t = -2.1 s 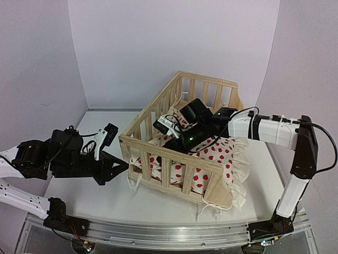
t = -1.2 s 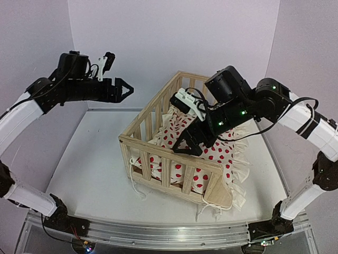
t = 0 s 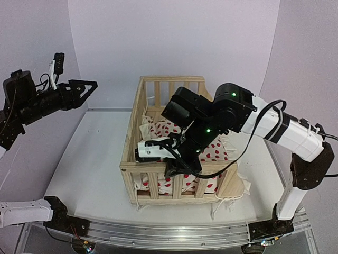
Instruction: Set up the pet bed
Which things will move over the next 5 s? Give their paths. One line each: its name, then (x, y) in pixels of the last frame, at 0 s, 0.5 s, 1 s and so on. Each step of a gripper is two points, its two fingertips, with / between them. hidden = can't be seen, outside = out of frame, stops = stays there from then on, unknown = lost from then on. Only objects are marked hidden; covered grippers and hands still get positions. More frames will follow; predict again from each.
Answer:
wooden pet bed frame: (176, 143) (152, 146) (143, 144) (141, 140) (138, 132) (135, 126) stops
strawberry-print ruffled mattress with ties: (186, 157) (155, 150) (148, 145) (147, 141) (144, 132) (142, 125) stops
robot's left gripper: (87, 88)/(99, 86) (96, 110)/(108, 109) (102, 116)/(112, 116) (89, 106)/(98, 106) (90, 111)/(93, 111) (126, 152)/(130, 158) (149, 152)/(157, 159) (134, 176)/(141, 186) (145, 179)/(153, 189) (155, 175)/(159, 181) (152, 182)/(152, 182)
robot's right gripper: (166, 177)/(164, 171) (162, 172)/(158, 165) (189, 160)/(191, 130) (192, 162)/(209, 156) (191, 137)/(206, 140) (199, 129)/(216, 131) (184, 180)/(196, 174) (168, 190)/(180, 181) (168, 195)/(181, 189) (166, 192)/(179, 187) (164, 192)/(171, 189)

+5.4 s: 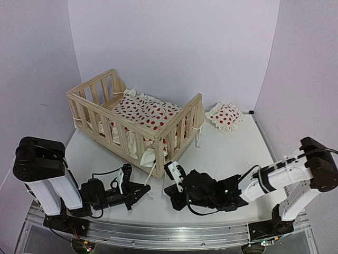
robot's left gripper: (149, 186)/(149, 187) (150, 188)/(150, 188) (150, 190)/(150, 190) (153, 185)/(153, 186) (151, 187)/(151, 187) (151, 186)/(151, 186) (150, 185)/(150, 185) (149, 184)/(149, 184) (149, 183)/(149, 184) (151, 192)/(151, 192) (149, 191)/(154, 197)
robot's right gripper: (166, 191)/(166, 191) (136, 166)/(136, 166) (133, 168)/(143, 161) (173, 190)/(181, 181) (155, 194)/(164, 185) (149, 189)/(155, 183) (147, 187)/(153, 182) (145, 187)/(150, 182) (146, 184)/(147, 184) (165, 173)/(165, 173) (162, 172)/(162, 172)

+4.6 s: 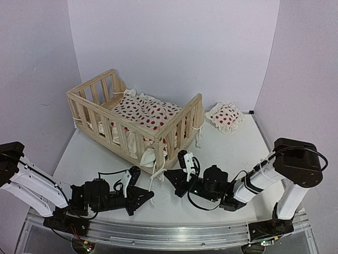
robot's left gripper: (153, 193)/(153, 194) (146, 189)/(153, 196) (144, 165)/(150, 169) (147, 163)/(153, 171) (150, 163)/(153, 169) (152, 161)/(154, 165) (156, 164)/(156, 164) (152, 158)/(152, 158) (156, 158)/(156, 159) (156, 157)/(156, 157) (152, 153)/(152, 153)
robot's right gripper: (165, 172)/(165, 172) (162, 172)/(162, 172) (160, 172)/(160, 172) (157, 168)/(157, 167) (157, 168)/(157, 168) (156, 168)/(156, 168) (156, 169)/(156, 169) (167, 169)/(173, 162) (162, 168)/(165, 156) (158, 180)/(169, 166) (150, 184)/(164, 174)

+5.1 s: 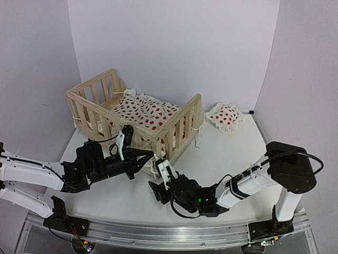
wooden pet bed frame: (136, 125) (135, 125) (135, 125) (135, 125) (135, 125) (135, 125) (134, 127) (134, 129) (135, 129) (134, 130) (133, 134)
strawberry-print ruffled mattress with ties: (142, 124) (141, 125) (141, 125) (141, 125) (141, 125) (141, 125) (141, 128) (142, 129) (142, 130) (142, 131) (144, 140)
robot's left gripper: (152, 153)/(152, 153) (133, 151)/(133, 151) (121, 159)/(121, 159) (118, 171)/(120, 170) (106, 159)/(118, 155) (106, 152)/(113, 151) (104, 126)/(111, 117) (107, 110)/(122, 102) (83, 108)/(101, 99) (80, 115)/(94, 104) (92, 110)/(104, 104)
robot's right gripper: (150, 183)/(162, 175) (164, 184)/(165, 184) (184, 182)/(184, 182) (181, 194)/(186, 192) (206, 143)/(223, 137) (201, 109)/(207, 103) (196, 104)/(196, 100) (188, 145)/(187, 142) (198, 129)/(207, 119) (193, 120)/(193, 110) (183, 144)/(183, 131)

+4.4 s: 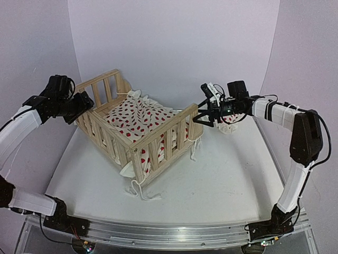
wooden pet bed frame: (135, 129) (133, 133) (131, 137) (130, 141) (130, 141) (130, 141) (126, 142) (126, 146) (136, 144) (139, 142) (140, 141)
strawberry-print ruffled mattress with ties: (142, 130) (144, 139) (146, 147) (148, 154) (148, 154) (148, 154) (142, 156) (133, 167) (138, 164) (138, 162) (137, 161)
robot's left gripper: (79, 114)/(93, 103) (91, 111)/(103, 105) (110, 96)/(122, 92) (87, 86)/(105, 84) (99, 94)/(115, 92) (100, 87)/(116, 84) (100, 81)/(115, 76) (128, 79)/(144, 74) (149, 95)/(168, 93) (150, 104)/(167, 103) (153, 120)/(169, 121)
robot's right gripper: (193, 120)/(194, 110) (184, 139)/(184, 127) (138, 202)/(144, 179) (186, 180)/(196, 156) (189, 105)/(203, 99) (187, 98)/(194, 94) (185, 101)/(186, 99) (200, 124)/(203, 122) (212, 135)/(216, 134) (207, 144)/(215, 141) (203, 136)/(223, 128)

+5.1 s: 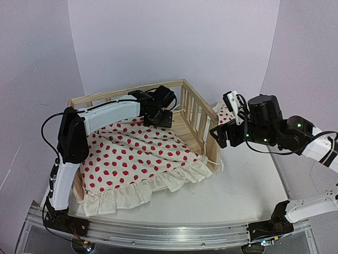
strawberry-print ruffled mattress with ties: (137, 161) (139, 159) (140, 158) (141, 157) (142, 157) (143, 156) (143, 156) (144, 156) (144, 156) (144, 156) (139, 153)
robot's left gripper: (153, 124)/(168, 124) (167, 128)/(169, 128) (179, 118)/(179, 118) (171, 116)/(185, 116) (109, 96)/(121, 94) (116, 125)/(128, 126) (118, 132)/(131, 133) (112, 151)/(125, 153) (111, 111)/(129, 111) (84, 94)/(103, 89) (84, 94)/(102, 88)
robot's right gripper: (211, 132)/(231, 122) (208, 136)/(229, 126) (208, 136)/(228, 127) (205, 123)/(224, 110) (161, 123)/(168, 117) (175, 149)/(178, 147) (173, 140)/(185, 132) (178, 157)/(183, 153) (178, 124)/(198, 114) (209, 113)/(222, 109) (202, 111)/(205, 110)

